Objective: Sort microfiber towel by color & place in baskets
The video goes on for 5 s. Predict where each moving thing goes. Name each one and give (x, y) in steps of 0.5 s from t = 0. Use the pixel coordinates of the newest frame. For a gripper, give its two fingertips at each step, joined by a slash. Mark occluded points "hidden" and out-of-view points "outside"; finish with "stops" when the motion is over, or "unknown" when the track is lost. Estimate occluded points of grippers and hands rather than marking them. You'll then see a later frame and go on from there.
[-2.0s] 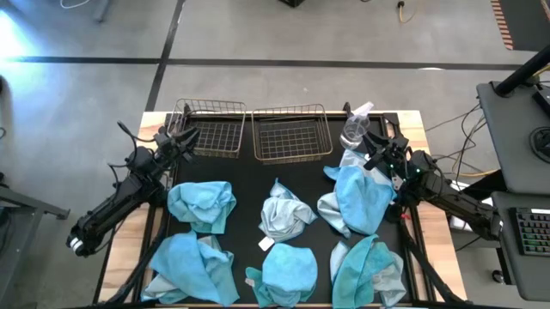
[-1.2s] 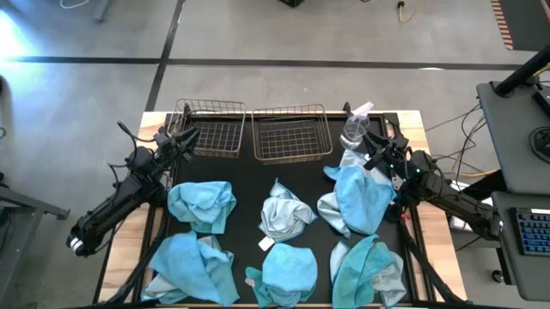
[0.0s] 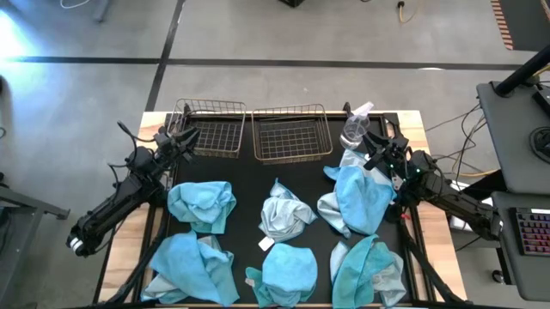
right gripper: (363, 136)/(367, 131) (363, 136)/(367, 131) (364, 134)/(369, 130) (365, 132)/(370, 129) (366, 131)/(371, 128) (367, 130)/(372, 128) (367, 130)/(372, 128) (366, 131)/(371, 129) (374, 133)/(378, 129) (376, 139)/(380, 134) (376, 147)/(379, 139)

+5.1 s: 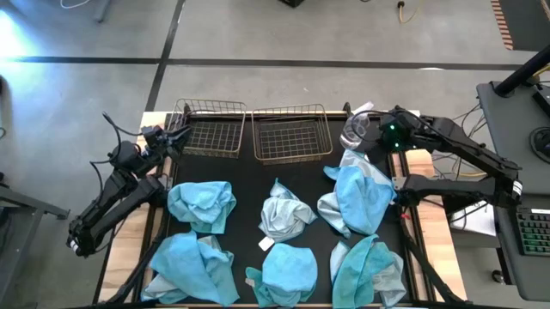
blue microfiber towel: (362, 198) (362, 198) (362, 198) (362, 198) (362, 198) (362, 198) (361, 198) (350, 191) (318, 168) (311, 140) (298, 120)
right gripper: (374, 150)/(376, 140) (370, 164)/(371, 150) (364, 176)/(364, 159) (357, 184)/(357, 167) (352, 189)/(352, 172) (351, 187)/(351, 177) (349, 183)/(349, 179) (337, 169)/(337, 165) (321, 151)/(321, 148) (316, 122)/(316, 118) (302, 97)/(303, 94)

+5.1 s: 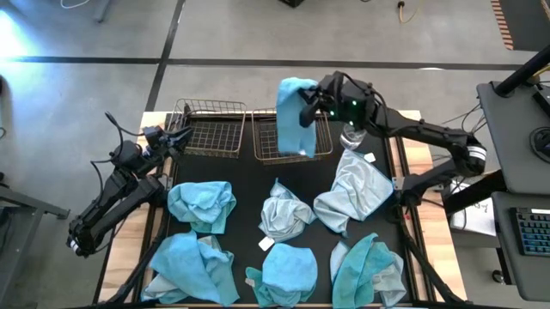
blue microfiber towel: (296, 117) (290, 118) (300, 133) (296, 137) (298, 143) stops
right gripper: (299, 93)/(300, 89) (299, 106)/(300, 103) (305, 120)/(306, 114) (305, 127)/(307, 116) (313, 134)/(314, 120) (326, 152)/(327, 137) (335, 173)/(335, 158) (340, 191)/(340, 175) (343, 197)/(343, 181) (343, 199)/(343, 185) (341, 200)/(341, 189)

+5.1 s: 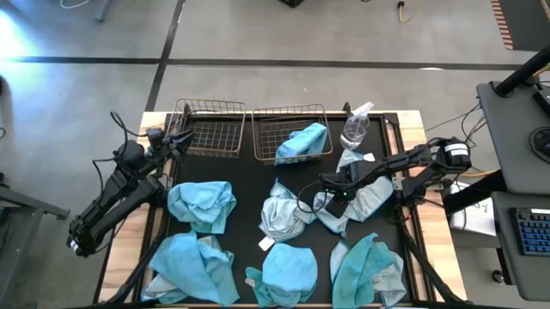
pale grey-blue towel: (352, 192) (352, 192) (344, 190) (319, 174) (299, 138) (292, 108) (273, 108) (262, 115) (258, 122) (256, 128) (258, 128)
left gripper: (192, 130)/(194, 133) (192, 130)/(194, 133) (192, 130)/(194, 133) (192, 130)/(194, 133) (192, 130)/(195, 134) (192, 130)/(195, 134) (193, 131)/(196, 135) (197, 130)/(199, 134) (204, 125)/(205, 131) (213, 122)/(213, 128) (229, 123)/(228, 128)
right gripper: (341, 200)/(341, 190) (340, 197)/(340, 194) (331, 190)/(331, 186) (314, 165)/(314, 162) (309, 132)/(310, 128) (306, 104)/(307, 101) (286, 101)/(288, 98) (273, 108)/(275, 104) (268, 114)/(270, 110) (264, 119)/(266, 115) (266, 119)/(268, 116)

